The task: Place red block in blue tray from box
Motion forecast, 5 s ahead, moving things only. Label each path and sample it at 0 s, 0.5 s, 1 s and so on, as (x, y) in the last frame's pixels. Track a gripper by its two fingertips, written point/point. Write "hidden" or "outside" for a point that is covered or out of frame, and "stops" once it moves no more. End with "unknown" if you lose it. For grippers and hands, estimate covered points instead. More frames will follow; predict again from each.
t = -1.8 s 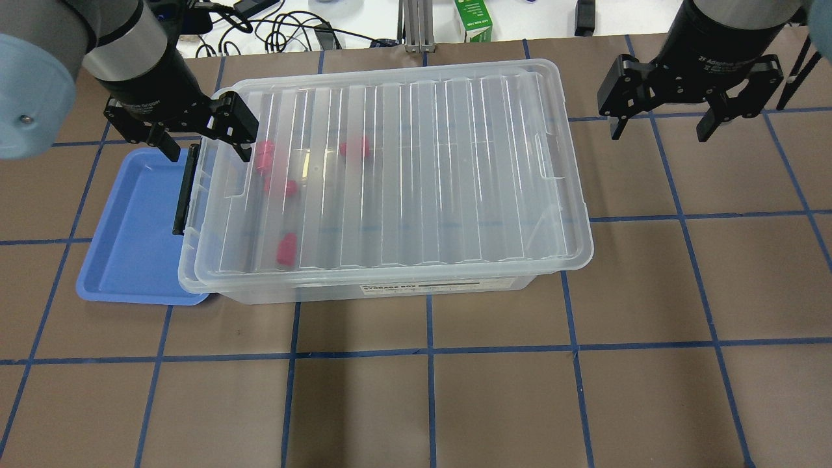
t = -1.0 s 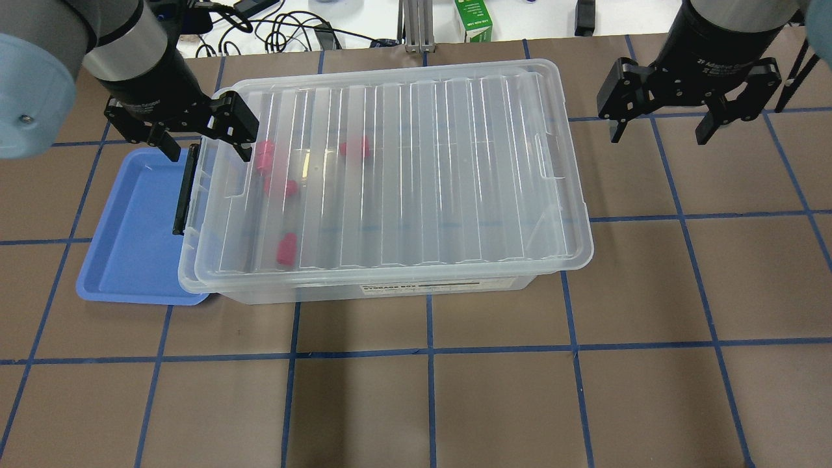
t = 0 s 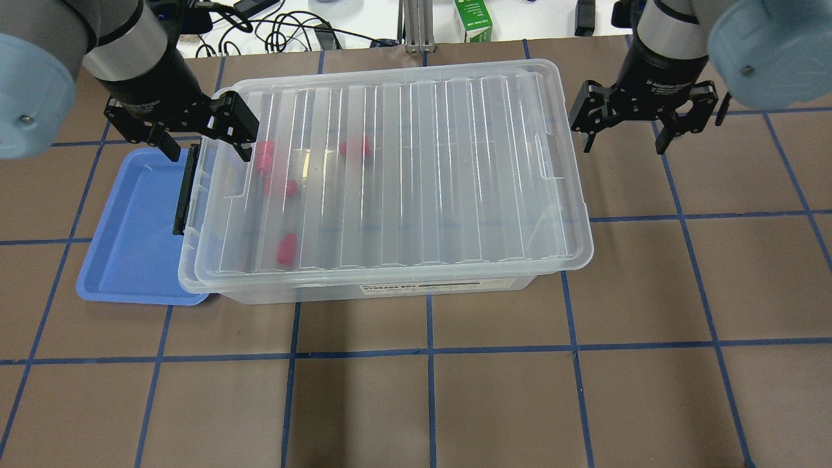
clear plastic box lid: (393, 170) (393, 170) (393, 170) (393, 170) (398, 170) (416, 169) (441, 167) (462, 165) (477, 165) (494, 164) (509, 164)
robot's right gripper: (573, 148)/(635, 150) (555, 156)/(610, 157) (556, 156)/(610, 156) (559, 155)/(614, 156) (567, 156)/(622, 156) (588, 154)/(643, 153) (604, 148)/(659, 148) (625, 145)/(680, 144) (648, 146)/(704, 142) (658, 146)/(714, 141) (675, 147)/(731, 141)

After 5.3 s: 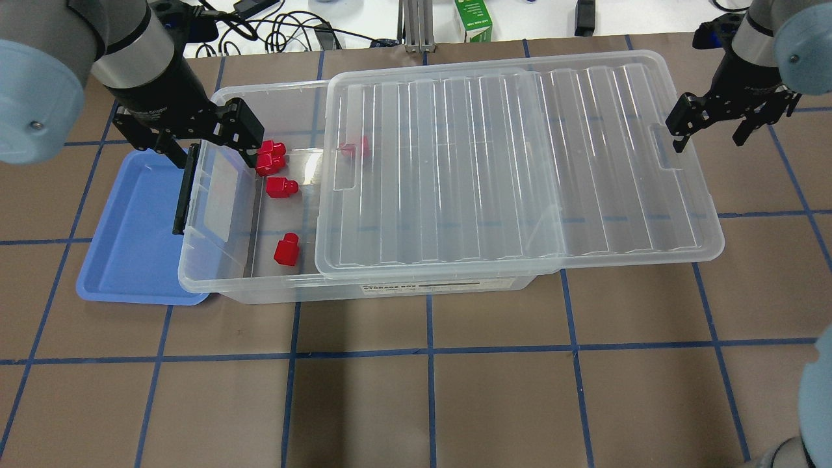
red block: (286, 250) (286, 250) (286, 250) (286, 250) (286, 250) (286, 250) (286, 250) (286, 249) (286, 249) (286, 248) (276, 234)
robot's left gripper: (186, 164)/(250, 163) (204, 189)/(264, 189) (222, 207)/(277, 211) (241, 222)/(290, 226) (249, 228)/(296, 232) (253, 234)/(300, 238) (258, 237)/(303, 240) (261, 247)/(305, 250) (265, 251)/(307, 254) (279, 251)/(297, 252) (273, 239)/(290, 240)
robot's right gripper: (679, 147)/(735, 141) (685, 138)/(742, 132) (709, 115)/(779, 112) (703, 108)/(777, 111) (702, 108)/(776, 111) (696, 108)/(771, 110) (676, 110)/(751, 109) stops

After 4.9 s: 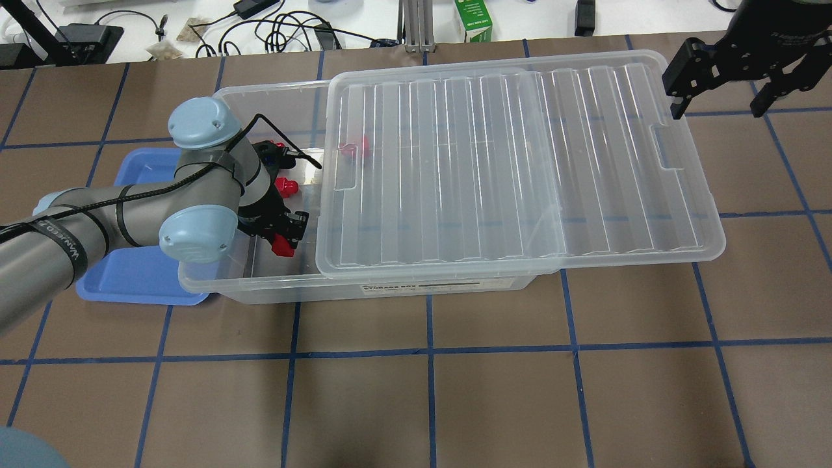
red block: (282, 242) (258, 217) (211, 194) (126, 195) (117, 206) (139, 217) (145, 220) (150, 224) stops
robot's left gripper: (277, 244)/(294, 245) (255, 218)/(274, 219) (190, 189)/(211, 191) (115, 195)/(133, 198) (110, 206)/(125, 209) (132, 218)/(146, 221) (145, 226)/(160, 228) (124, 212)/(161, 218) (98, 182)/(140, 190) (124, 148)/(177, 155) (188, 148)/(248, 152)
robot's right gripper: (677, 113)/(751, 112) (679, 114)/(754, 111) (681, 114)/(756, 111) (681, 114)/(757, 111) (681, 114)/(756, 111) (681, 115)/(756, 112) (681, 115)/(756, 112) (678, 117)/(752, 115) (691, 128)/(759, 129) (716, 132)/(777, 132) (714, 144)/(772, 143)

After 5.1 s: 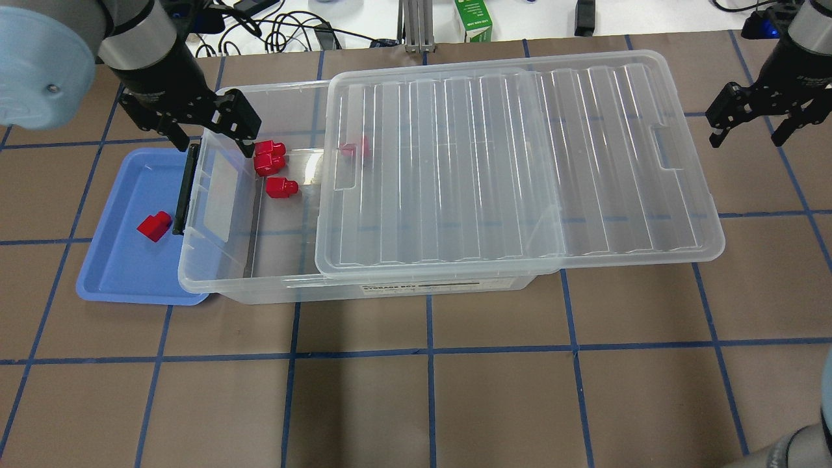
clear plastic box lid: (517, 164) (517, 164) (507, 164) (482, 164) (449, 166) (420, 168) (401, 169) (393, 169) stops
robot's left gripper: (197, 150)/(258, 155) (202, 153)/(265, 157) (189, 151)/(252, 154) (183, 149)/(247, 151) stops
robot's right gripper: (712, 148)/(769, 147) (701, 156)/(757, 155) (689, 155)/(744, 153) (662, 153)/(716, 149) (626, 149)/(680, 145) (595, 151)/(649, 147) (582, 153)/(635, 148) (575, 153)/(629, 148) (583, 128)/(640, 122) (590, 113)/(659, 110) (583, 125)/(657, 123)

